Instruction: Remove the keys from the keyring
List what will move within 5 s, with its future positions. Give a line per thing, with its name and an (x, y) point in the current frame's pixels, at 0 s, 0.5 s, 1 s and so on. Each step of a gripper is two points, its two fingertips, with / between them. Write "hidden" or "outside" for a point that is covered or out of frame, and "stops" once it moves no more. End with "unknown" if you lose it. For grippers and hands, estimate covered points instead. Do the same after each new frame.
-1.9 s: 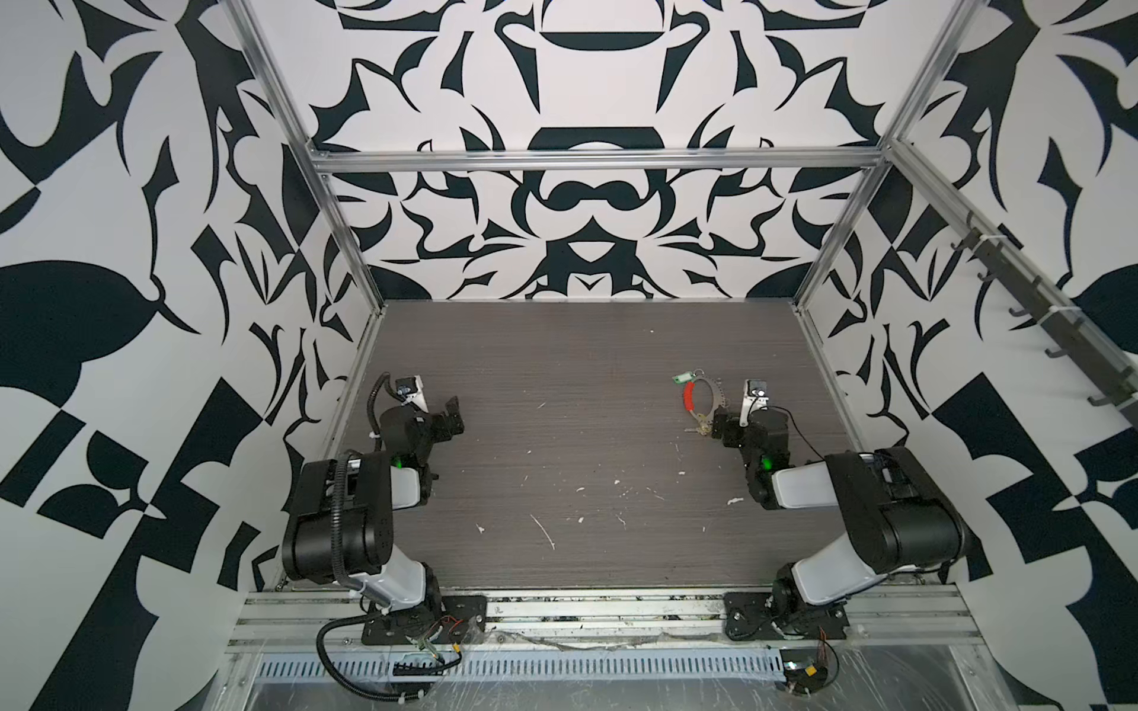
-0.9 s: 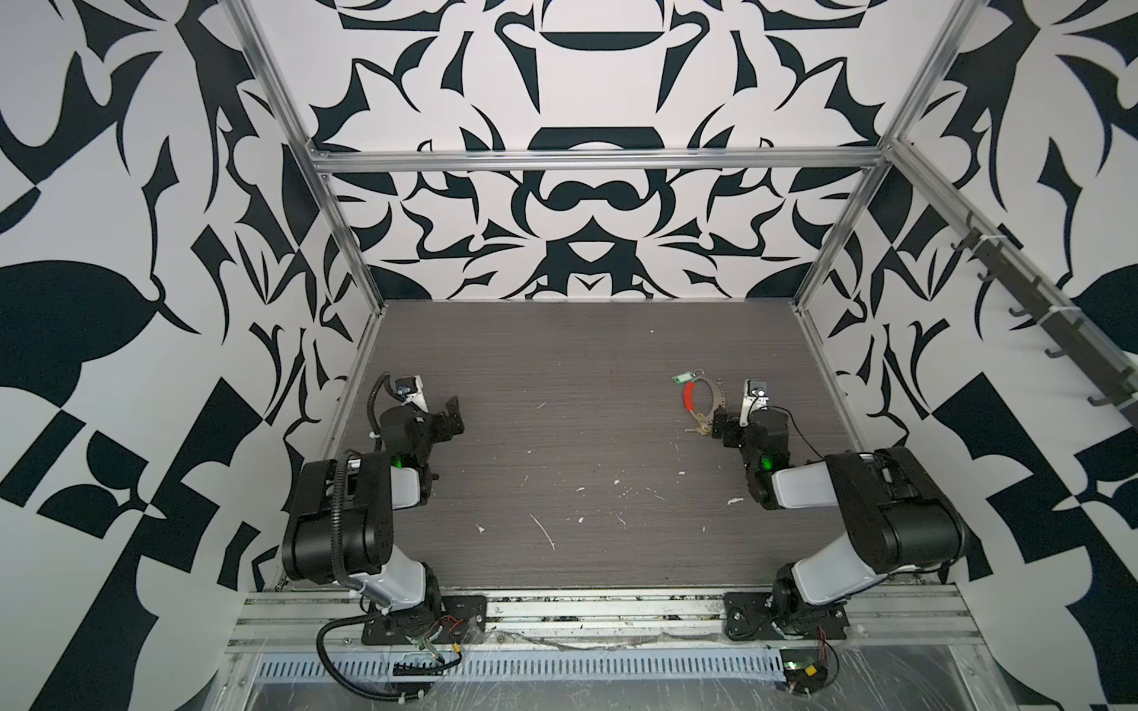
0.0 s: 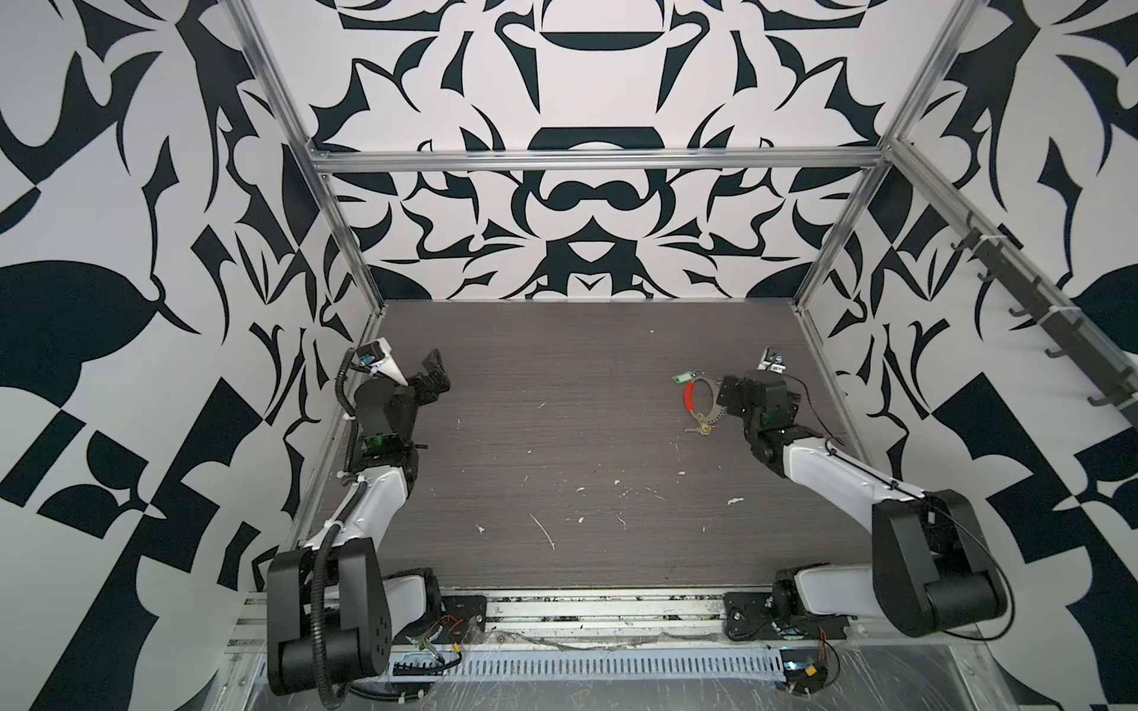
large metal keyring with red grip: (702, 400) (702, 400) (702, 400) (702, 400) (701, 400) (700, 401) (698, 401) (666, 402) (619, 404) (591, 418) (571, 425)
key with yellow tag: (702, 428) (702, 428) (702, 428) (702, 428) hidden hidden hidden hidden (625, 426) (603, 441) (591, 448)
robot's left gripper: (392, 366)/(434, 351) (392, 387)/(402, 352) (471, 385)/(488, 364) (492, 418)/(510, 400) (495, 422)/(513, 404) (496, 424)/(514, 406) (496, 424)/(514, 406) (496, 420)/(514, 403) (505, 416)/(523, 402) (538, 421)/(557, 417) (558, 423)/(575, 423)
robot's right gripper: (735, 380)/(781, 394) (730, 382)/(764, 399) (702, 389)/(724, 395) (697, 424)/(712, 423) (698, 422)/(710, 420) (702, 424)/(710, 421) (705, 423)/(705, 423) (671, 411)/(671, 411) (625, 409)/(626, 409) (599, 427)/(599, 427) (593, 429)/(593, 428)

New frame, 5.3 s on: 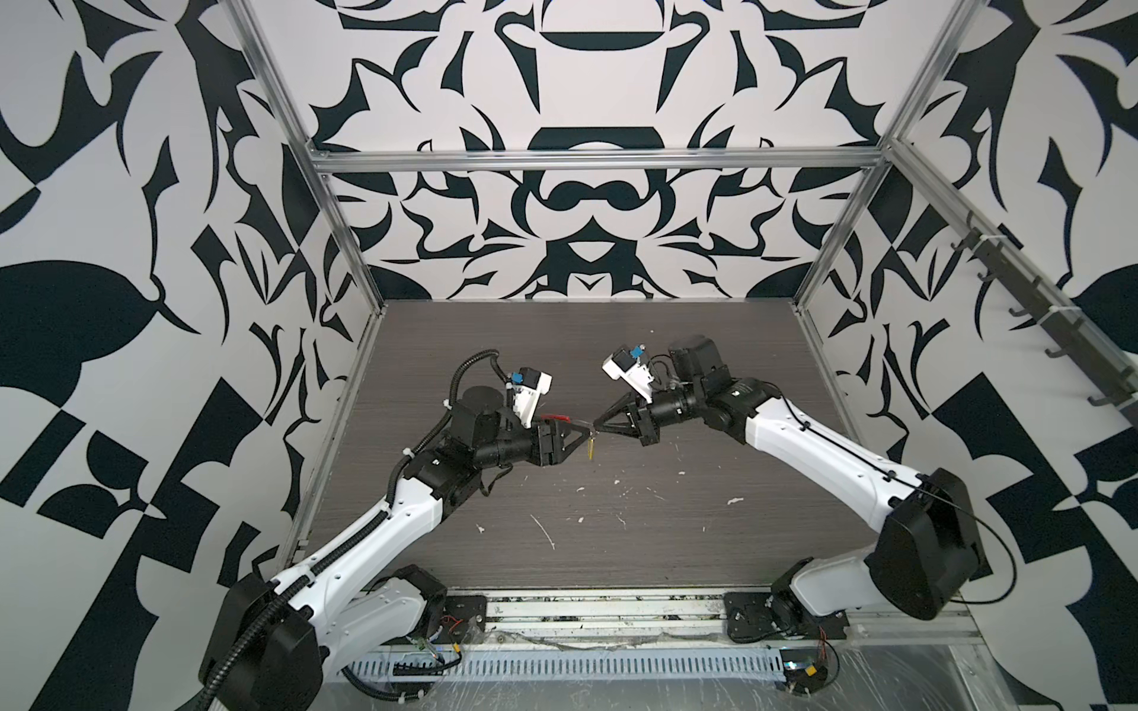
robot's left gripper: (571, 429)/(589, 433) (574, 424)/(587, 428) (558, 408)/(580, 418) (564, 421)/(589, 435) (575, 433)/(595, 446) (579, 442)/(592, 452) (590, 447)/(592, 449) (586, 440)/(589, 441) stops

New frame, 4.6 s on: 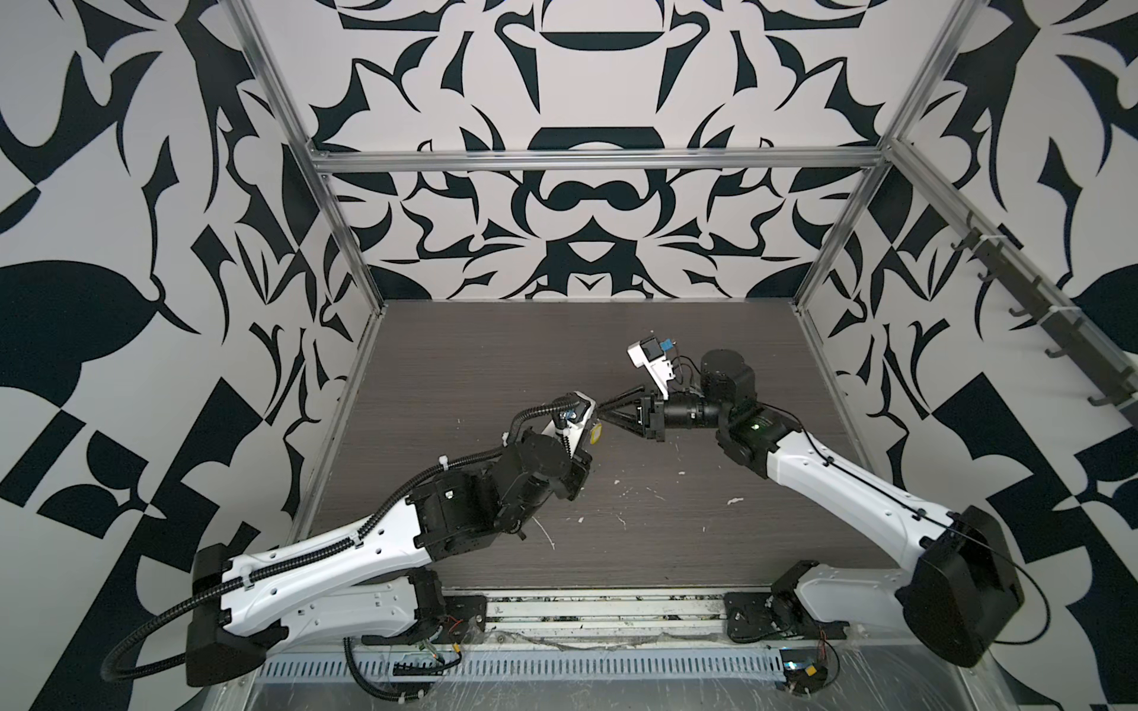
large metal keyring with red grip: (576, 421) (576, 419) (578, 419) (578, 418) (576, 418) (577, 420) (579, 422) (581, 425) (585, 433) (590, 441) (608, 457)
key with yellow tag: (596, 432) (597, 432) (603, 432) (597, 423) (589, 427) (592, 428) (595, 429) (598, 430) (599, 427) (601, 425) (613, 446)
robot's left gripper: (584, 431)/(586, 432) (584, 431)/(587, 433) (584, 430)/(587, 432) (580, 423)/(583, 425) (580, 421)/(582, 423) (581, 422)/(584, 424) (583, 424)/(586, 426) (582, 423)/(584, 425) (581, 423)/(584, 424) (571, 421)/(597, 436) (569, 443)/(588, 463)
robot's right gripper: (598, 414)/(600, 410) (597, 411)/(599, 404) (599, 413)/(600, 406) (609, 405)/(615, 397) (595, 418)/(600, 412) (605, 404)/(610, 395) (595, 411)/(599, 403) (591, 416)/(593, 412) (597, 414)/(599, 411) (603, 409)/(604, 409) (619, 430)/(619, 430)

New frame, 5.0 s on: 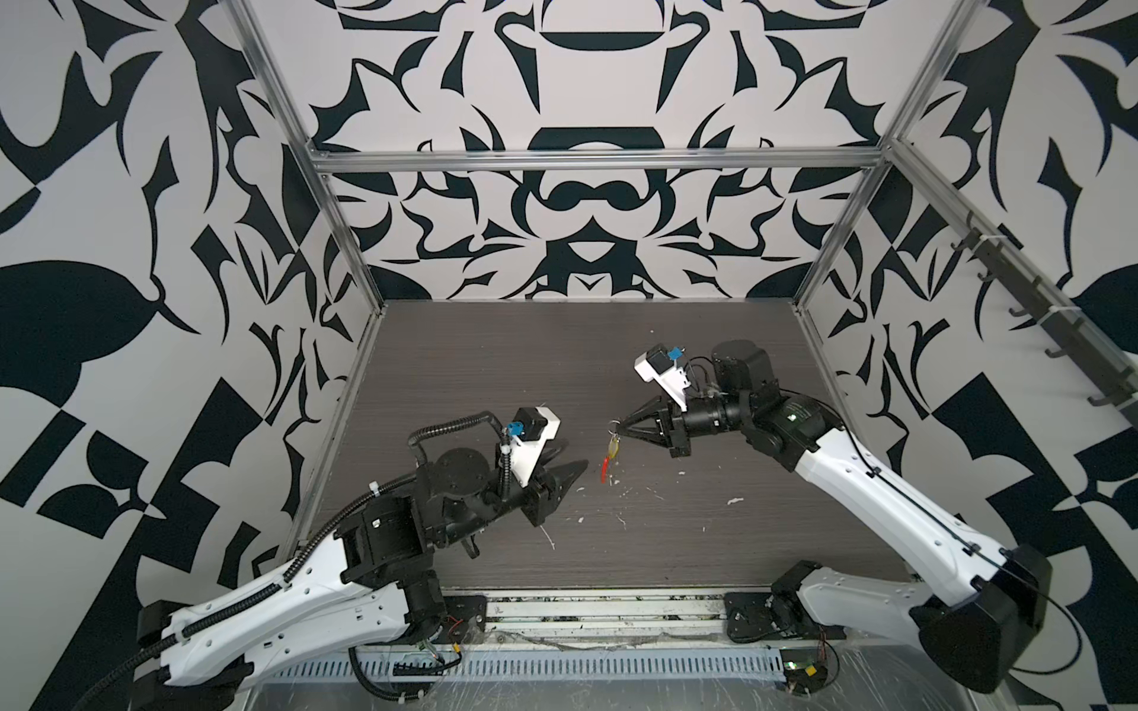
large metal keyring with red grip: (608, 457) (612, 466) (608, 476) (612, 467) (613, 464) (614, 461) (614, 459) (609, 463) (603, 466) (605, 475) (612, 487)
key with yellow tag: (613, 446) (613, 453) (610, 457) (610, 457) (609, 453) (609, 449) (608, 447) (605, 449) (602, 451) (602, 461) (605, 475)
robot's left gripper: (569, 443)/(588, 463) (590, 431)/(602, 443) (600, 437)/(608, 445) (605, 438)/(609, 442) (607, 436)/(607, 436) (608, 433)/(608, 433) (603, 423)/(603, 423) (596, 416)/(596, 416) (601, 425)/(601, 425) (603, 444)/(603, 445) (604, 454)/(604, 455)
robot's right gripper: (619, 430)/(619, 430) (619, 438)/(619, 437) (615, 441)/(615, 441) (614, 441)/(614, 441) (612, 437)/(612, 437) (610, 436)/(610, 435) (619, 425)/(624, 414) (610, 443)/(617, 429) (601, 457)/(608, 439) (603, 469)/(608, 450) (604, 482)/(607, 461)

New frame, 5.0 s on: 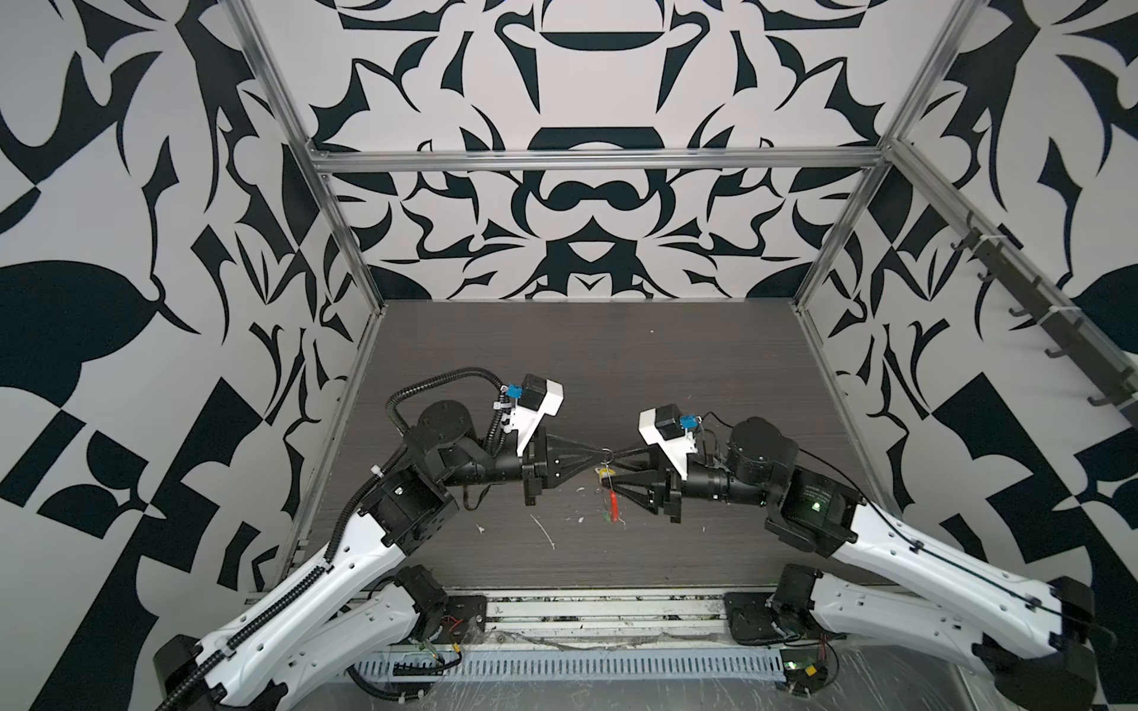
large metal keyring with red grip: (612, 487) (600, 486) (595, 490) (591, 495) (589, 483) (591, 486) (595, 486) stops
robot's left gripper: (604, 454)/(604, 455) (603, 455)/(603, 456) (601, 455)/(601, 456) (595, 439)/(601, 464) (585, 432)/(595, 455) (596, 436)/(603, 451) (602, 448)/(606, 457) stops
robot's right gripper: (604, 482)/(607, 461) (612, 471)/(614, 453) (605, 467)/(605, 459) (606, 462)/(606, 461) (606, 459)/(607, 459) (610, 462)/(610, 462) (610, 460)/(611, 460) (616, 463)/(621, 445) (628, 472)/(633, 450) (621, 482)/(623, 456) (618, 480)/(620, 452)

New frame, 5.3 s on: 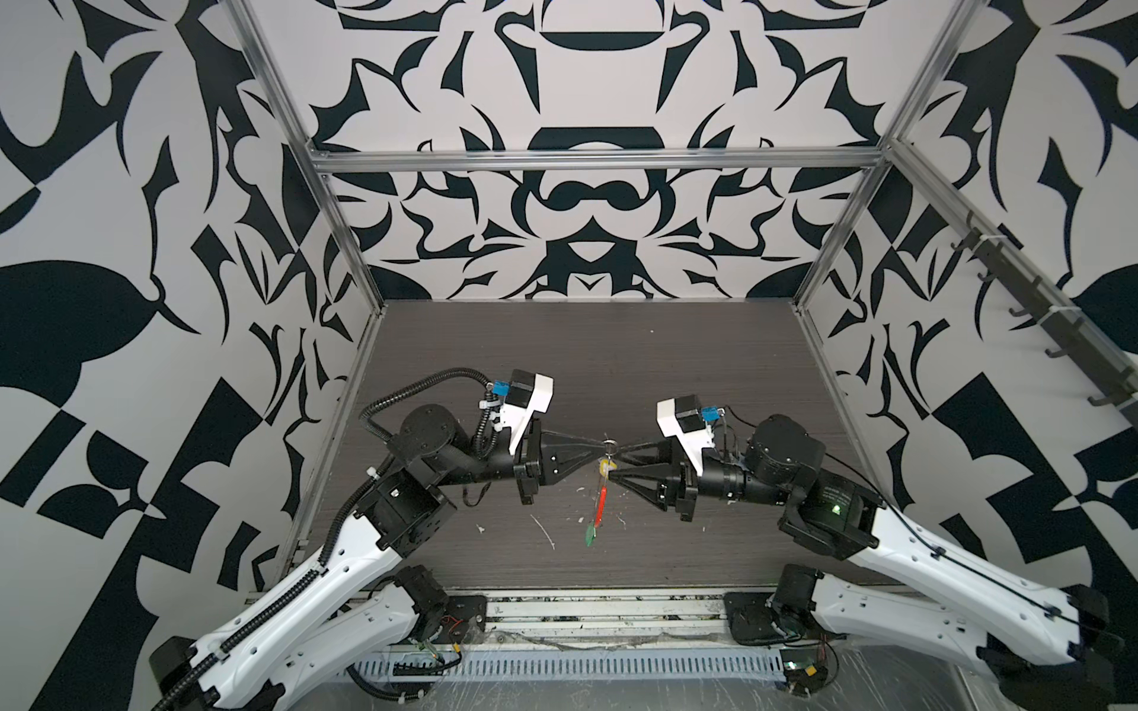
large metal keyring with red grip: (603, 491) (605, 484) (603, 479) (597, 474) (596, 465) (583, 463) (586, 465) (599, 469) (605, 474) (598, 474) (590, 467)
robot's left gripper: (605, 447)/(605, 448) (605, 448)/(605, 448) (603, 443)/(603, 444) (600, 437)/(600, 438) (595, 431)/(596, 431) (594, 427)/(594, 427) (591, 425)/(591, 425) (594, 433)/(594, 434) (594, 439)/(594, 440) (591, 436)/(591, 437) (587, 425)/(587, 425)
robot's right gripper: (610, 475)/(612, 455) (601, 473)/(602, 459) (606, 460)/(607, 457) (608, 458)/(609, 456) (605, 456)/(606, 455) (593, 458)/(594, 456) (597, 453)/(597, 452) (609, 455)/(610, 453) (615, 457)/(615, 456) (609, 457)/(610, 455) (599, 451)/(599, 450)

